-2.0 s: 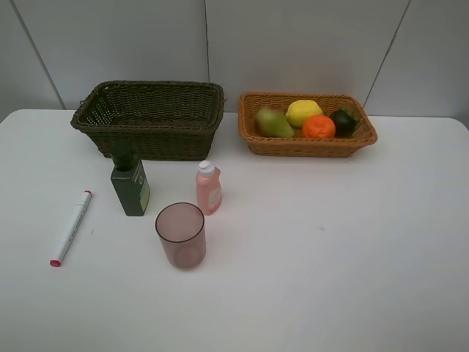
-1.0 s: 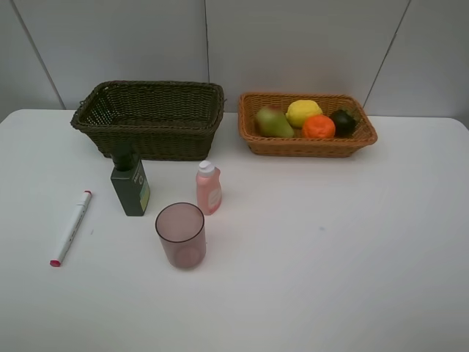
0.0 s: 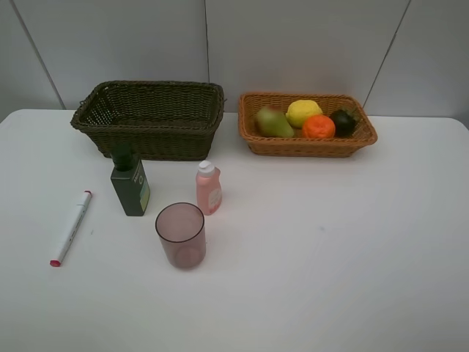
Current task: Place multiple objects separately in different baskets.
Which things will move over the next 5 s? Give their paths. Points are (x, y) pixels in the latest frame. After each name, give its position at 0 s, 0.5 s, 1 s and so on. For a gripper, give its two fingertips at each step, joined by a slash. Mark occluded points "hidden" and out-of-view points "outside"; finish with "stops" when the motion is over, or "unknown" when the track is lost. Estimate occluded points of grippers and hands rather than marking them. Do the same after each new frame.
white marker with red ends: (72, 228) (72, 228) (72, 228) (72, 228) (72, 228) (72, 228) (72, 228) (72, 228) (71, 229) (66, 194) (64, 122)
left gripper: outside outside (0, 177)/(48, 178) (23, 188)/(74, 190) (38, 206)/(85, 208) (45, 216)/(90, 217) (47, 220)/(91, 222) (49, 225)/(93, 226) (57, 229)/(83, 230) (57, 196)/(72, 196) (56, 126)/(71, 127)

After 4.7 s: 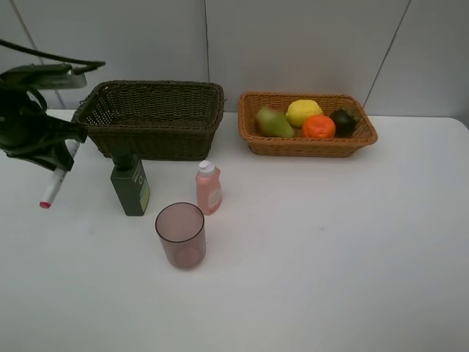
white marker with red ends: (62, 167) (66, 86) (85, 63) (116, 86) (120, 96) (123, 106) (123, 113) stops
left gripper: (54, 170)/(69, 170) (58, 92)/(72, 93) (78, 70)/(91, 71) (109, 93)/(121, 92) (110, 99)/(127, 98) (109, 104)/(131, 103) (95, 89)/(127, 90) (84, 76)/(128, 73) (88, 101)/(133, 98) (95, 136)/(140, 132) (102, 162)/(146, 159)

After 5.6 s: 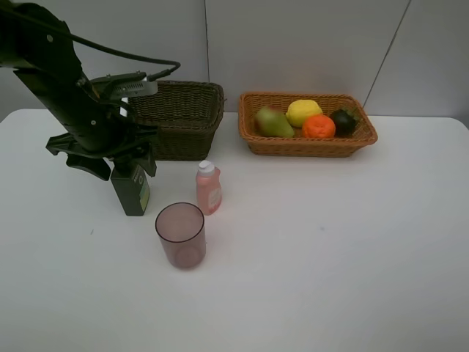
dark green pump bottle: (130, 181) (130, 181) (130, 182) (129, 160) (120, 99) (114, 67) (120, 81) (128, 101) (130, 109) stops
left gripper: (107, 180)/(153, 176) (106, 182)/(152, 178) (116, 185)/(141, 182) (113, 163)/(139, 159) (103, 99)/(130, 96) (97, 65)/(124, 62) (105, 79)/(129, 76) (115, 100)/(137, 97) (118, 108)/(140, 106) (115, 107)/(141, 105) (111, 103)/(143, 100)

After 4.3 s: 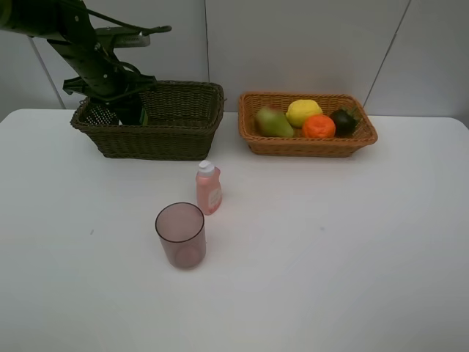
left gripper: (117, 109)/(140, 107) (113, 105)/(142, 102) (109, 101)/(145, 97) (104, 97)/(147, 93) (120, 90)/(165, 88) (151, 98)/(198, 100) (166, 115)/(214, 124) (172, 140)/(218, 154) (181, 155)/(223, 171) (186, 168)/(226, 184) (192, 178)/(223, 192)

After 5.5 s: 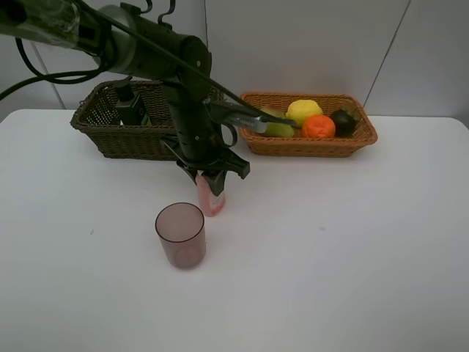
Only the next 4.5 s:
pink bottle with white cap: (210, 190) (210, 190) (200, 152) (188, 104) (176, 57) (165, 66) (154, 93) (151, 107) (153, 110) (156, 113)
left gripper: (199, 186)/(218, 195) (199, 186)/(218, 195) (188, 148)/(208, 157) (175, 101)/(196, 109) (162, 53)/(185, 61) (151, 63)/(173, 69) (140, 91)/(162, 95) (138, 104)/(160, 108) (138, 106)/(162, 109) (134, 105)/(170, 110)

